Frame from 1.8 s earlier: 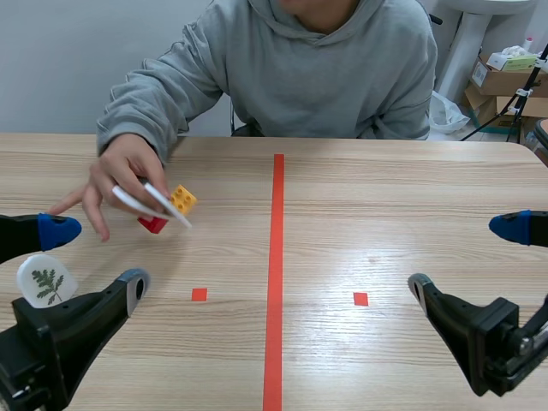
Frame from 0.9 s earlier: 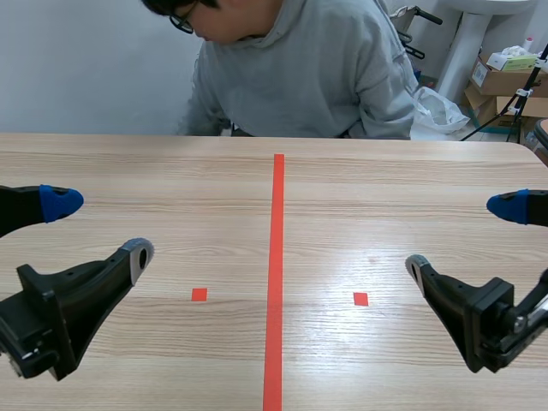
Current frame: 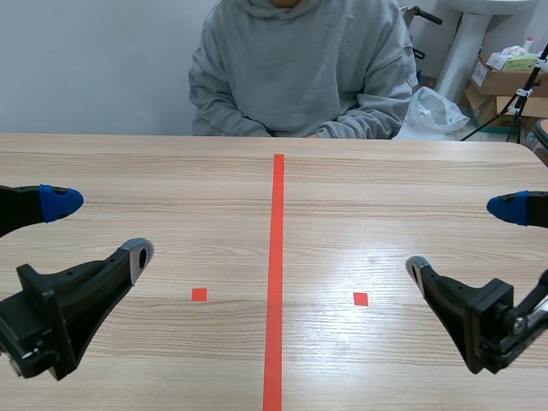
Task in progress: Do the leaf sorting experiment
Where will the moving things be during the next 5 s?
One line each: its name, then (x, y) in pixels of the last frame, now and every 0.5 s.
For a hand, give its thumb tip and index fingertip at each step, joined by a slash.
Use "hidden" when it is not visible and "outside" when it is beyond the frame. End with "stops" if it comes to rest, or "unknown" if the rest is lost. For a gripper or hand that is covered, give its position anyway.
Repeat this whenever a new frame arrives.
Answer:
red and green leaf sprig card on blue and red bricks: hidden hidden (233, 101) (269, 158) (283, 173) (285, 174) stops
human hand: outside outside (243, 97)/(237, 79) (284, 160)/(279, 141) (300, 185)/(295, 166) outside outside outside outside outside outside
robot's right gripper: (456, 230) (456, 230) (456, 230) (456, 230) (456, 230) (456, 230) (456, 230) (456, 230) (456, 230) (460, 249) (464, 150)

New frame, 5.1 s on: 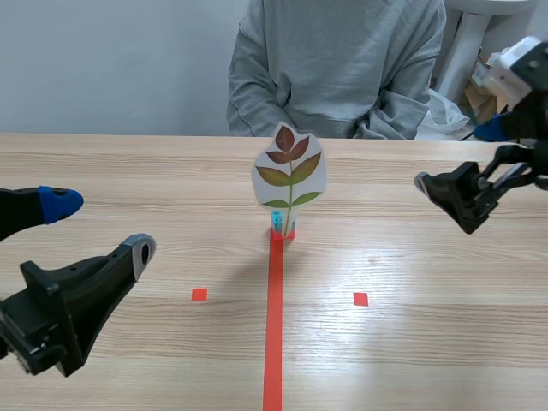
red and green leaf sprig card on blue and red bricks: (289, 175) (289, 175) (289, 175) (287, 176) (284, 179) (297, 169) (454, 126) (495, 145) (508, 160) (506, 164) (504, 166)
robot's right gripper: (450, 152) (331, 164) (288, 188) (282, 186) (281, 185) (280, 182) (451, 130) (517, 132) (514, 161) (505, 172) outside

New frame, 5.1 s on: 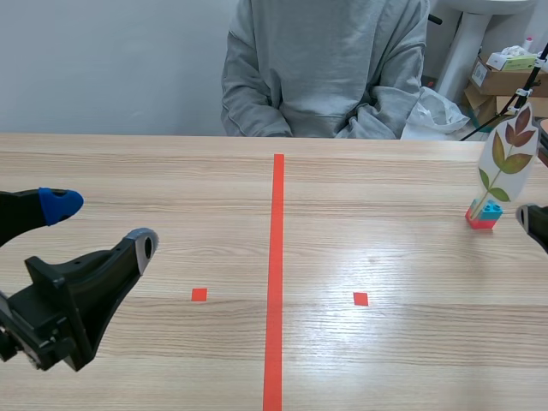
broad green leaf card on pale green brick: hidden hidden (301, 119) (268, 213) (263, 223) stops
human hand: outside outside (308, 126)/(307, 137) (290, 230)/(269, 232) (286, 245)/(261, 243) (294, 192)/(256, 174) outside outside outside outside outside
robot's left gripper: (106, 219) (107, 225) (111, 228) (111, 227) (111, 227) (111, 227) (111, 227) (111, 227) (111, 227) (112, 234) (168, 216)
robot's right gripper: outside (524, 254) (490, 250) stops

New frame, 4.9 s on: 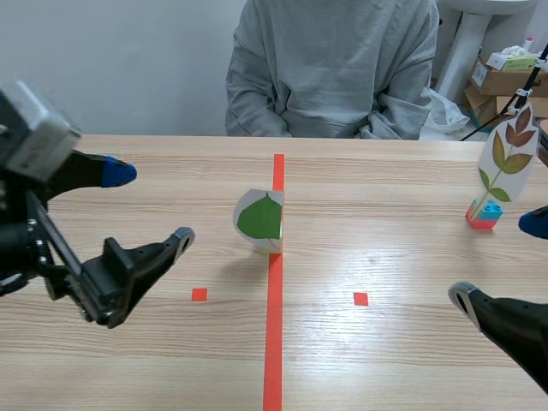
broad green leaf card on pale green brick: (260, 220) (260, 220) (260, 220) (261, 222) (194, 205) (126, 189) (58, 173) (60, 186) (62, 193) stops
robot's left gripper: (151, 201) (218, 215) (269, 229) (271, 225) (271, 225) (190, 165) (57, 171) (48, 182) (62, 193) (60, 191) (64, 170)

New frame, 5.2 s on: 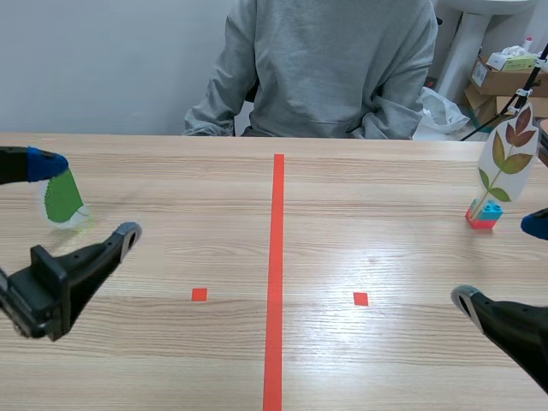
narrow brown leaf card on blue brick: hidden (211, 55) (237, 121) (264, 188) (275, 214) stops
human hand: outside (230, 54)/(207, 69) (261, 130)/(223, 140) (292, 205)/(239, 211) outside outside outside outside outside outside outside
robot's left gripper: (91, 194) (109, 254) (108, 263) (108, 263) (108, 263) (108, 263) (108, 263) (108, 263) (108, 263) (119, 263) (190, 233)

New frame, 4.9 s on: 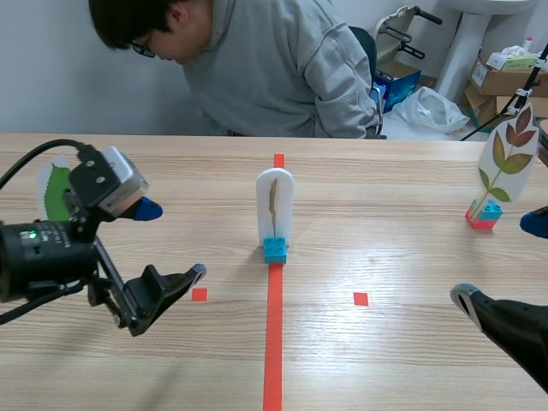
narrow brown leaf card on blue brick: (275, 214) (275, 214) (275, 214) (276, 216) (286, 220) (270, 203) (143, 208) (79, 219) (37, 229) (26, 232) (27, 230)
robot's left gripper: (177, 240) (231, 225) (275, 223) (278, 222) (286, 220) (287, 212) (147, 209) (35, 223) (28, 227) (20, 231) (22, 234)

